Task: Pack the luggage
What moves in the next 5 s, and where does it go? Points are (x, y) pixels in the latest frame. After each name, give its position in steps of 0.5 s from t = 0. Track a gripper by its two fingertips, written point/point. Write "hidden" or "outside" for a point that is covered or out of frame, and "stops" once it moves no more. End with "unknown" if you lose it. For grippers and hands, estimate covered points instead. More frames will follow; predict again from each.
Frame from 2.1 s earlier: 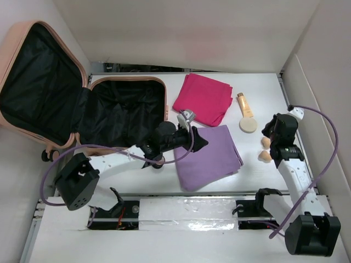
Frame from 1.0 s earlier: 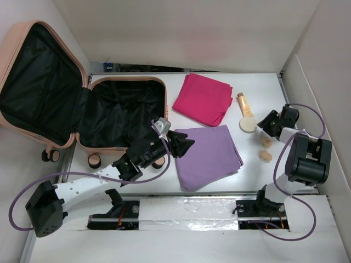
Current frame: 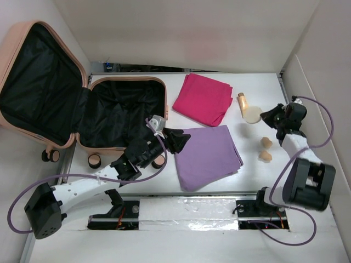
round cream powder puff: (253, 115) (179, 106) (134, 120) (120, 129) stops
beige makeup sponge: (267, 142) hidden (267, 142) (267, 142) (266, 142) (265, 140) (229, 121) (163, 103) (152, 128) (152, 125) (152, 125)
robot's left gripper: (183, 130)/(190, 134) (161, 125)/(169, 126) (159, 125)/(167, 127) (175, 130)/(183, 133) (176, 130)/(184, 133) (175, 130)/(183, 133) (173, 128)/(181, 131) (156, 126)/(164, 128) (159, 127)/(167, 129) (165, 129)/(173, 131) (164, 129)/(172, 131)
robot's right gripper: (261, 114)/(261, 114) (186, 102)/(186, 102) (191, 103)/(191, 103) (276, 124)/(286, 136) (264, 133)/(273, 143) (265, 137)/(268, 140) (251, 115)/(252, 115) (155, 95)/(160, 96) (222, 103)/(222, 103) (269, 139)/(279, 153) (266, 151)/(269, 156)

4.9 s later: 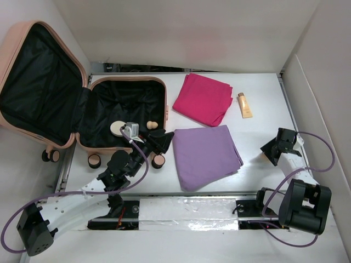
beige makeup sponge: (265, 156) (245, 143) (178, 112) (144, 121) hidden hidden hidden hidden (152, 141) hidden hidden
beige cosmetic tube: (245, 106) (245, 106) (245, 106) (245, 106) (245, 106) (245, 106) (246, 108) (208, 107) (127, 127) (131, 127) (132, 126)
robot's left gripper: (164, 129)/(172, 131) (163, 128)/(171, 131) (147, 128)/(153, 129) (148, 128)/(154, 129) (154, 128)/(161, 129) (156, 128)/(163, 130) (157, 128)/(163, 130) (156, 128)/(163, 129) (148, 125)/(155, 126) (173, 128)/(174, 129) (202, 111)/(213, 110)
robot's right gripper: (264, 149)/(270, 157) (256, 142)/(257, 142) (168, 96)/(169, 96) (163, 97)/(166, 98) (230, 86)/(240, 89) (239, 99)/(250, 101) (248, 103)/(252, 104) (194, 86)/(197, 86) (145, 99)/(155, 99) (226, 115)/(229, 116) (235, 110)/(240, 111)

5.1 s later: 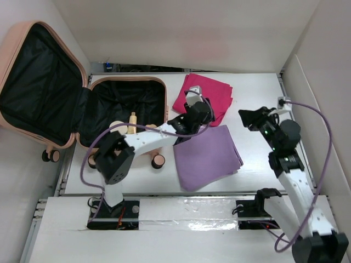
beige makeup sponge: hidden (152, 141) (152, 141) (152, 141) (152, 141) (152, 141) (150, 141) (148, 138) (149, 135) hidden (149, 135)
folded magenta cloth: (203, 99) (203, 99) (206, 98) (211, 96) (211, 94) (184, 93) (148, 99) (131, 108) stops
robot's left gripper: (201, 112)/(212, 110) (188, 118)/(201, 110) (184, 117)/(196, 109) (195, 109)/(197, 108) (195, 101)/(197, 101) (165, 77)/(167, 77) (121, 102)/(124, 101) (99, 116)/(107, 112) (137, 96)/(143, 95) (176, 132)/(179, 133) (178, 146)/(192, 149)
robot's right gripper: (240, 110)/(245, 110) (236, 118)/(244, 118) (236, 120)/(245, 119) (238, 119)/(246, 118) (236, 120)/(244, 120) (236, 121)/(245, 120) (237, 120)/(245, 119) (237, 120)/(245, 119) (235, 120)/(235, 120) (227, 125)/(241, 127) (225, 135)/(236, 140)

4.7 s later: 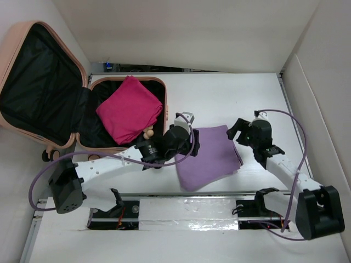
folded purple cloth: (206, 156) (206, 156) (214, 148) (218, 144) (219, 144) (225, 140) (175, 108) (144, 102) (132, 110) (130, 111) (129, 111)
robot's left gripper: (186, 141)/(199, 144) (175, 151)/(189, 153) (176, 154)/(190, 156) (182, 153)/(197, 154) (187, 145)/(201, 144) (200, 133)/(202, 133) (181, 103)/(183, 103) (107, 108)/(109, 107) (101, 120)/(104, 118) (89, 109)/(97, 103) (49, 130)/(54, 122)
robot's right gripper: (228, 131)/(241, 135) (228, 137)/(233, 140) (236, 126)/(236, 126) (239, 109)/(249, 118) (238, 106)/(250, 111) (231, 111)/(244, 113) (231, 113)/(244, 114) (229, 114)/(244, 115) (226, 116)/(241, 116) (226, 119)/(226, 119) (220, 121)/(220, 121)

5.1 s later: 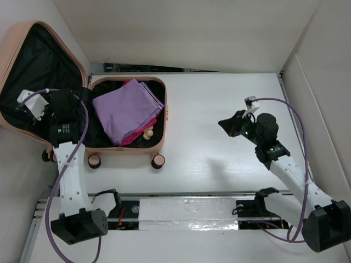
pink hard-shell suitcase: (81, 96) (81, 96) (81, 96) (81, 96) (81, 96) (88, 96) (112, 99) (121, 106) (122, 108) (122, 108) (140, 113)
robot's left gripper: (37, 133)/(47, 116) (37, 141)/(42, 131) (42, 164)/(49, 148) (29, 138)/(33, 128) (29, 136)/(35, 124) (33, 129)/(34, 127) (122, 111)/(125, 110) (143, 116)/(160, 118) (76, 94)/(87, 83) (58, 103)/(68, 92) (77, 117)/(85, 106)
robot's right gripper: (219, 121)/(219, 121) (214, 123)/(214, 122) (213, 124)/(213, 124) (211, 124)/(211, 124) (214, 123)/(214, 123) (214, 123)/(215, 123) (210, 126)/(210, 126) (211, 124)/(211, 124) (207, 127)/(207, 127) (206, 125)/(206, 125) (211, 123)/(211, 123)

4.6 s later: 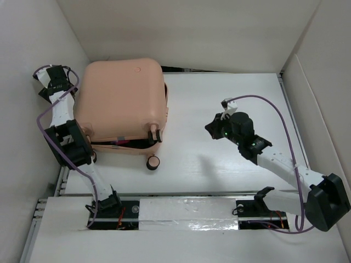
pink hard-shell suitcase: (122, 108) (142, 114) (163, 120) (178, 122) (186, 120) (186, 120) (186, 119) (184, 116) (180, 123) (182, 120) (182, 120)
robot's left gripper: (59, 104)/(69, 93) (80, 117)/(87, 106) (117, 128)/(124, 118) (122, 140)/(130, 129) (137, 145)/(145, 137) (129, 126)/(140, 115) (125, 73)/(135, 61) (134, 96)/(144, 86) (119, 128)/(127, 116) (124, 142)/(134, 132) (132, 142)/(138, 137)
robot's right gripper: (206, 125)/(206, 125) (212, 122)/(212, 122) (210, 116)/(215, 116) (203, 86)/(209, 86) (225, 108)/(225, 108) (237, 136)/(237, 136) (236, 133)/(238, 133) (232, 123)/(235, 124) (213, 93)/(217, 94) (187, 71)/(199, 69) (211, 134)/(211, 134)

